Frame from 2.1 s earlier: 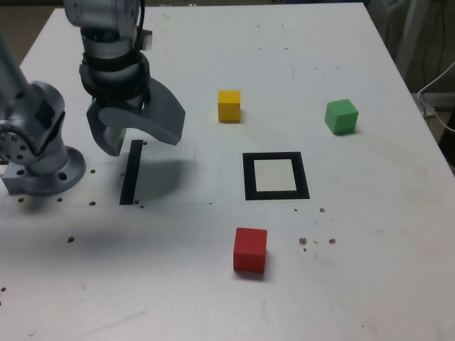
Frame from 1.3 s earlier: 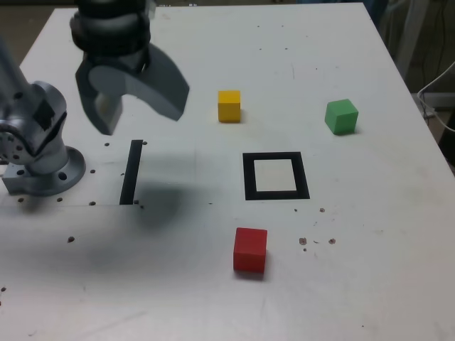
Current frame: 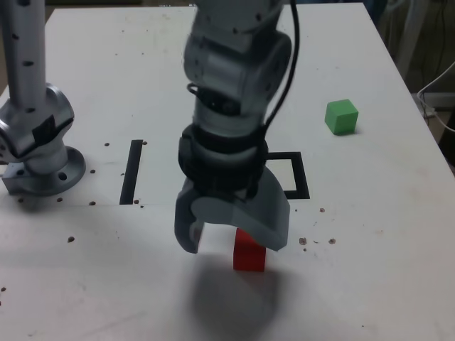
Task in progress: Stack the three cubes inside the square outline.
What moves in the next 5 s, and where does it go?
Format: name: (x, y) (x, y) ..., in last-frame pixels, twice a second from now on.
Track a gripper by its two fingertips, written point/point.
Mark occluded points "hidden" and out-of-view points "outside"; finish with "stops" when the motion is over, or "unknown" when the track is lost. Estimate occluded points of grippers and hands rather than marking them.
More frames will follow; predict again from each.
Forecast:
red cube: (250, 250) (250, 250) (248, 249) (243, 235) (258, 186) (280, 153) (277, 158) (272, 167) stops
gripper: (273, 254)/(202, 238) (281, 269)/(221, 253) (257, 264)/(225, 255) (246, 252)/(230, 248) (262, 192)/(249, 190) (281, 162)/(269, 161) (278, 171)/(266, 170) (299, 181)/(258, 176) (314, 176)/(253, 168) (305, 130)/(244, 126) (263, 77)/(206, 71)

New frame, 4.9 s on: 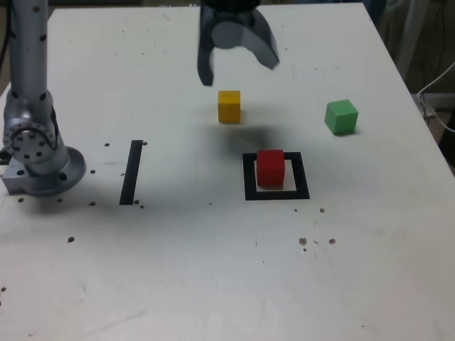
yellow cube: (229, 106) (229, 106) (234, 105) (238, 104) (243, 104) (240, 91) (248, 114) (264, 136) (272, 143) (269, 144) (264, 146)
gripper: (271, 84)/(213, 78) (249, 98)/(198, 89) (253, 114)/(211, 105) (250, 118)/(225, 114) (245, 111)/(235, 110) (241, 98)/(233, 97) (249, 125)/(239, 123) (265, 144)/(254, 143) (272, 151)/(261, 150) (280, 154)/(258, 151) (275, 157)/(253, 153)

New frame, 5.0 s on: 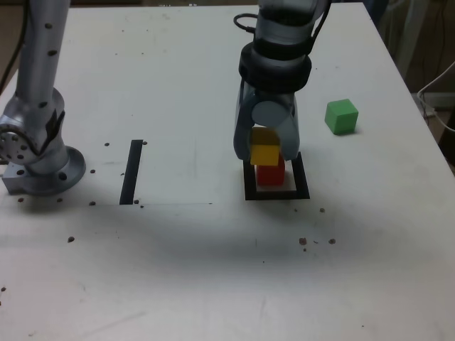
green cube: (342, 117) (342, 117) (342, 117) (342, 117) (342, 117) (342, 117) (342, 117) (342, 117) (343, 117) (344, 116) (330, 105)
gripper: (275, 157)/(253, 153) (302, 161)/(254, 154) (315, 158)/(251, 149) (310, 135)/(245, 127) (322, 97)/(255, 89) (362, 63)/(297, 65) (362, 98)/(311, 102) (366, 116)/(324, 120) (353, 118)/(332, 121) (346, 118)/(336, 120) (331, 106)/(325, 106)

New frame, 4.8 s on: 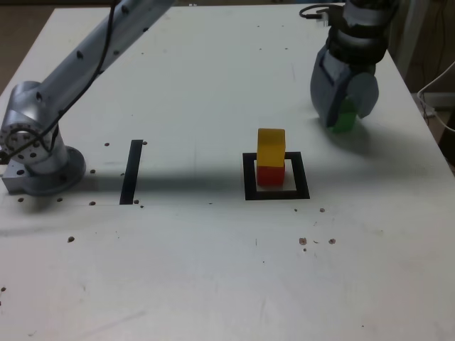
green cube: (341, 115) (312, 91) (257, 78) (265, 97) (265, 107) (265, 117) (270, 121) (270, 125) stops
gripper: (338, 117)/(332, 118) (309, 95)/(302, 95) (259, 81)/(251, 80) (266, 100)/(258, 99) (270, 118)/(262, 117) (271, 123)/(258, 122) (276, 124)/(262, 123) (285, 130)/(263, 128) (325, 130)/(257, 126) (324, 125)/(255, 121) (313, 111)/(243, 107)

